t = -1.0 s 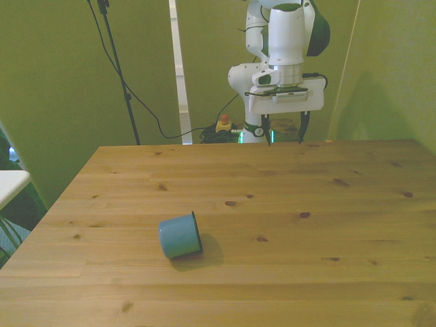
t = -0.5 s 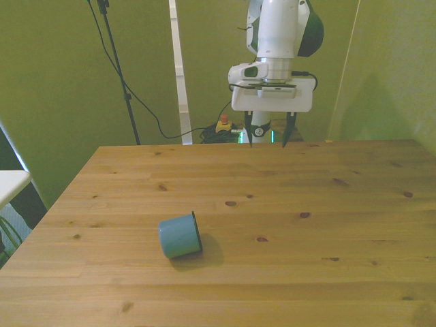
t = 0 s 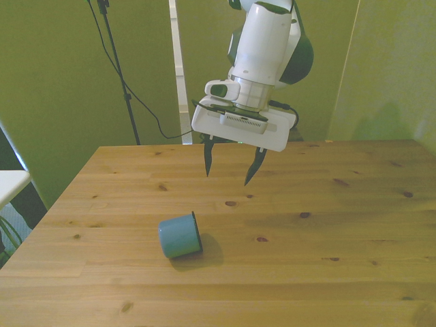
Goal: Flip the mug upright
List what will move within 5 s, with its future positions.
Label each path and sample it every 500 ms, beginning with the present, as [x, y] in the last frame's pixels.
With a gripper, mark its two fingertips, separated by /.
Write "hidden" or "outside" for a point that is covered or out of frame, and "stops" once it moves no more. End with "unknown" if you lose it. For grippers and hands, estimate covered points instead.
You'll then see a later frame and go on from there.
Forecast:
blue enamel mug: [181, 236] [181, 236] [181, 236] [181, 236] [181, 236] [180, 235] [176, 234] [168, 231] [162, 225] [191, 210] [256, 207]
gripper: [210, 174]/[244, 182] [196, 192]/[229, 207] [180, 201]/[208, 223] [166, 193]/[190, 221] [159, 195]/[180, 225] [155, 195]/[175, 225] [156, 200]/[172, 223] [158, 207]/[164, 216] [162, 212]/[162, 212] [183, 182]/[183, 182] [247, 187]/[247, 187]

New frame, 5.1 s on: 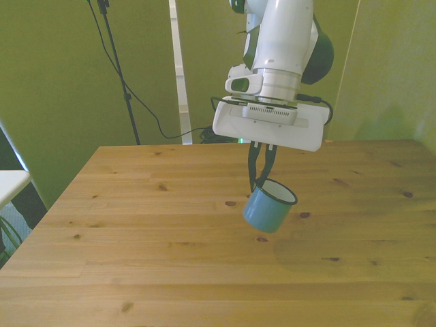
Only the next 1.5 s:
blue enamel mug: [269, 206] [298, 211] [298, 219] [298, 220]
gripper: [256, 189]/[256, 189] [280, 200]/[280, 200] [279, 209]/[279, 209] [278, 211]/[278, 211]

